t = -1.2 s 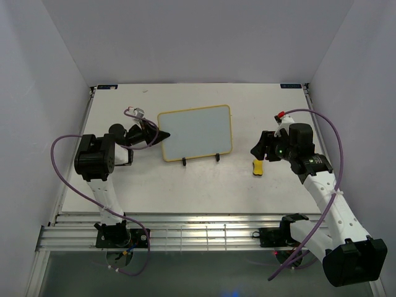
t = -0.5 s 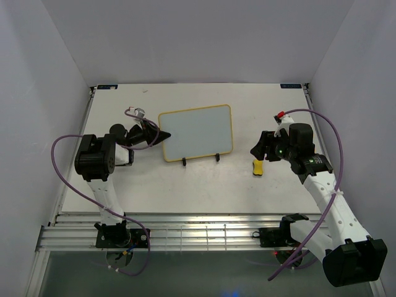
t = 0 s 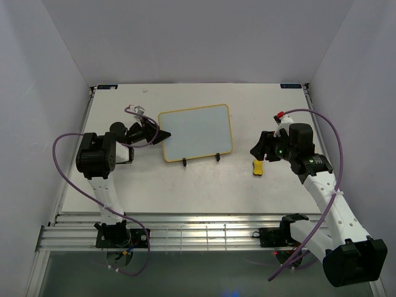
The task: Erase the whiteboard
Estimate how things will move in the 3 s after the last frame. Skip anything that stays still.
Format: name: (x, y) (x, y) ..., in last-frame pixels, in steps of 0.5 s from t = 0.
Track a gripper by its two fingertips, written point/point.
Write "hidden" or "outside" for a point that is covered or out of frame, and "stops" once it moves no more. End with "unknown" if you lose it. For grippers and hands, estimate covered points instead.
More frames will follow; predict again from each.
robot's left gripper: (168, 130)/(170, 134) (162, 127)/(167, 133) (132, 105)/(145, 101) (126, 121)/(145, 116) (100, 143)/(124, 138) stops
robot's right gripper: (251, 150)/(263, 149) (250, 151)/(265, 150) (254, 149)/(272, 149) (270, 133)/(291, 134) (276, 142)/(299, 141) (281, 149)/(305, 149) (279, 151)/(303, 150)

